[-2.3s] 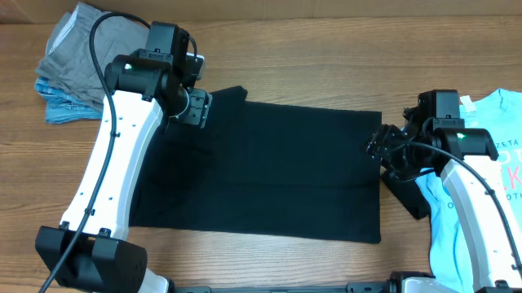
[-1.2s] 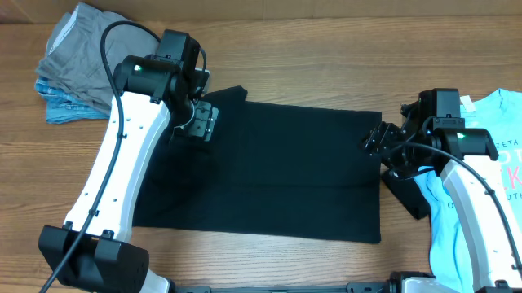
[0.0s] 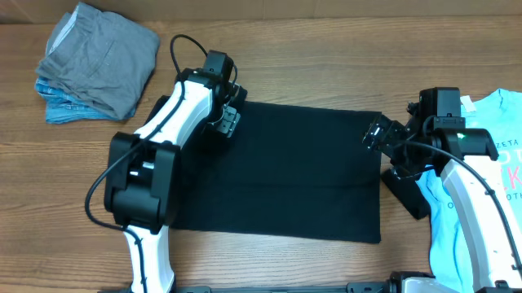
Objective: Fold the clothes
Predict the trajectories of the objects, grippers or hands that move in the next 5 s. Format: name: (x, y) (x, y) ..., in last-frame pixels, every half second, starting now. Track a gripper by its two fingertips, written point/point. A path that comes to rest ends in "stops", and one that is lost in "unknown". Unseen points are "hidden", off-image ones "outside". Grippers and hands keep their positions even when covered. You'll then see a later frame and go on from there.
black t-shirt: (254, 168) (254, 168) (254, 168) (254, 168) (254, 168) (254, 169) (254, 173) (254, 179) (252, 188) stops
robot's left gripper: (202, 120)/(226, 130) (211, 129)/(216, 131) (202, 120)/(203, 120) (184, 110)/(184, 110) (176, 106)/(178, 107) (175, 110)/(176, 110) (172, 116)/(172, 116) (161, 135)/(162, 135) (163, 166)/(163, 166) (150, 185)/(150, 185) (149, 193)/(150, 193)
robot's right gripper: (361, 141)/(395, 162) (364, 142)/(398, 162) (370, 123)/(403, 141) (361, 106)/(389, 119) (367, 109)/(392, 121) (374, 118)/(378, 120) (384, 114)/(385, 114) (392, 145)/(393, 146) (392, 171)/(392, 171) (385, 195)/(385, 195) (380, 203)/(393, 210)

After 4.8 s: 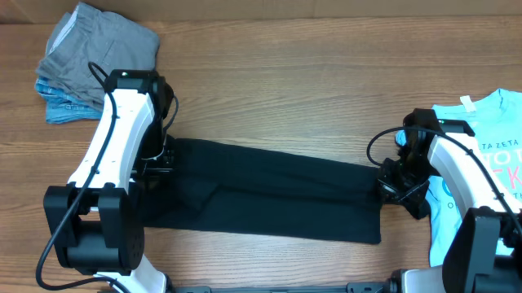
robot's right gripper: (383, 204)/(387, 206) (378, 195)/(392, 202) (375, 179)/(390, 187) (376, 184)/(377, 185) (381, 165)/(381, 165) (380, 190)/(398, 200) (363, 213)/(376, 223) (367, 209)/(381, 219) (368, 210)/(381, 221) (365, 219)/(375, 230) (367, 221)/(376, 231)

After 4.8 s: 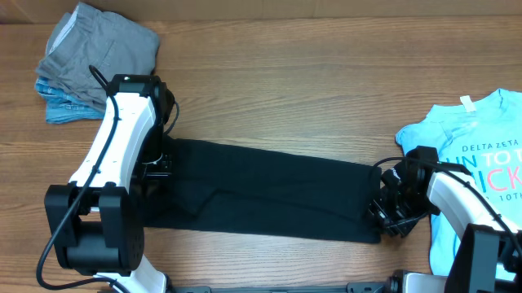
robot's left gripper: (143, 195)/(146, 195) (143, 195)/(146, 195) (144, 194)/(146, 194) (144, 193)/(146, 193) (144, 192)/(146, 192) (143, 192)/(145, 192) (143, 193)/(145, 193) (142, 193)/(145, 193) (127, 188)/(155, 187) (144, 176)/(173, 172) (151, 181)/(151, 181)
robot's right gripper: (366, 223)/(375, 233) (366, 221)/(376, 231) (378, 213)/(379, 214) (385, 153)/(385, 153) (382, 137)/(382, 137) (391, 181)/(391, 181) (388, 200)/(389, 201) (383, 199)/(395, 207) (377, 188)/(390, 196) (372, 178)/(388, 188) (370, 176)/(386, 184)

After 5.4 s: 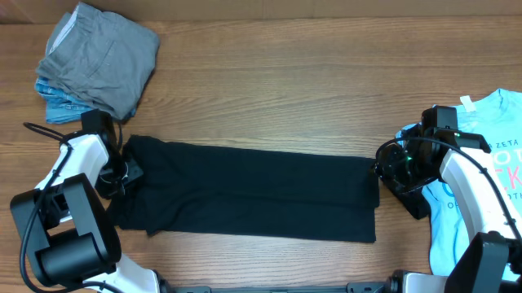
black t-shirt: (243, 191) (243, 191) (243, 191) (233, 190) (211, 188) (210, 187) (210, 187) (247, 180) (253, 178) (243, 180) (233, 181)
robot's left gripper: (127, 189)/(127, 189) (119, 167)/(145, 155) (159, 164)/(159, 164) (147, 167)/(147, 167) (106, 148)/(114, 143) (83, 131)/(102, 122) (86, 136)/(103, 128) stops
robot's right gripper: (369, 175)/(386, 185) (367, 175)/(384, 184) (367, 173)/(384, 183) (366, 173)/(384, 185) (353, 174)/(371, 184) (335, 184)/(354, 195) (323, 192)/(328, 194) (366, 168)/(367, 168) (336, 154)/(337, 154) (276, 171)/(277, 171) (262, 172)/(274, 174)

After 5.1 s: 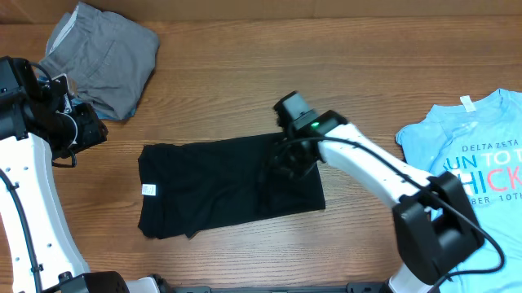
robot's right gripper: (269, 168)/(282, 170) (292, 155)/(317, 162) (240, 152)/(254, 152) (285, 143)/(298, 146) (264, 157)/(265, 158) (264, 149)/(272, 152) (266, 193)/(282, 190) (266, 205)/(282, 197) (258, 221)/(275, 205) (266, 210)/(267, 209) (242, 207)/(249, 201)

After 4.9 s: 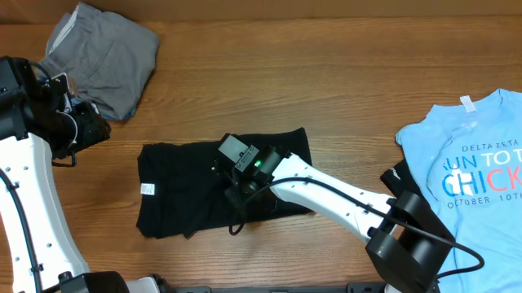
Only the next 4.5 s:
robot's left gripper: (86, 138)/(109, 127) (85, 138)/(109, 127) (99, 154)/(125, 141) (115, 175)/(142, 160) (138, 198)/(164, 184) (159, 180)/(174, 173) (162, 187)/(175, 177) (153, 194)/(167, 179) (168, 191)/(176, 186) (158, 187)/(158, 187)
robot's right gripper: (247, 203)/(248, 203) (257, 202)/(268, 193) (246, 178)/(248, 178) (239, 187)/(241, 187) (239, 187)/(241, 187) (239, 188)/(241, 188) (239, 188)/(241, 188) (239, 190)/(241, 190) (239, 191)/(241, 190) (247, 186)/(249, 185)

